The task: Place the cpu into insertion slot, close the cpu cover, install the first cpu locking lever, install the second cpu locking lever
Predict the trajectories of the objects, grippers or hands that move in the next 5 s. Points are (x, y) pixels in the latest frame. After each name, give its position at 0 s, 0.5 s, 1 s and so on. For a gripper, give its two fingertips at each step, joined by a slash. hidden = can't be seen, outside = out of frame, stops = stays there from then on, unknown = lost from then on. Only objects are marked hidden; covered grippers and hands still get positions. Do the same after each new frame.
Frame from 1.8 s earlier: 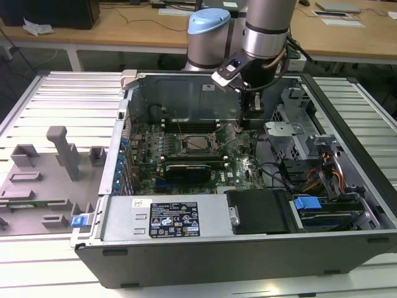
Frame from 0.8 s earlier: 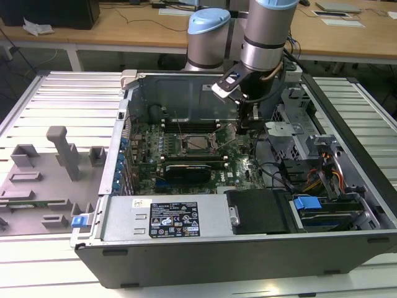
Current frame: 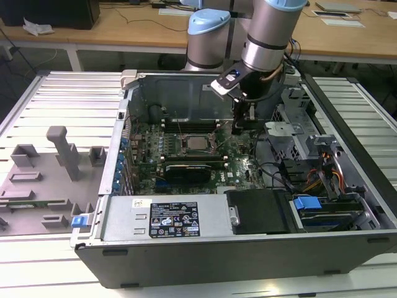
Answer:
metal CPU cover frame: (221, 134) (214, 137) (208, 139) (201, 142) stops
gripper: (235, 133)/(235, 133) (230, 133)/(229, 133) (222, 133)/(222, 133) (217, 133)/(217, 133) (214, 133)/(214, 133) (209, 133)/(209, 133) (204, 133)/(204, 133) stops

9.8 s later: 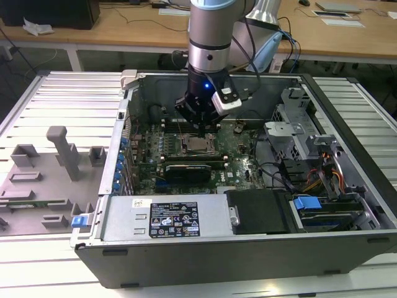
gripper: (202, 136)/(201, 136) (201, 138)/(201, 138) (197, 139)/(197, 139) (195, 141)/(194, 141) (193, 142)/(193, 142) (187, 144)/(186, 144) (185, 144)/(185, 145) (185, 142)/(185, 142) stops

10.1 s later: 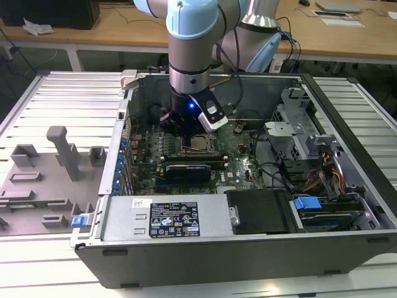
gripper: (188, 144)/(187, 145) (188, 145)/(187, 145) (188, 145)/(188, 145) (188, 144)/(188, 144) (188, 142)/(188, 142) (189, 141)/(188, 141) (197, 141)/(197, 141) (199, 137)/(199, 137) (199, 132)/(199, 132) stops

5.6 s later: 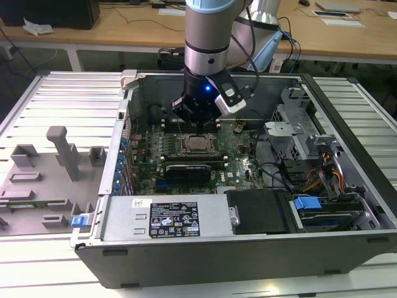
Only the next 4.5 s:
gripper: (199, 132)/(199, 132) (193, 132)/(193, 132) (185, 132)/(184, 132) (175, 132)/(175, 132) (173, 131)/(172, 131) (173, 128)/(172, 128) (172, 125)/(171, 125) (171, 119)/(170, 119) stops

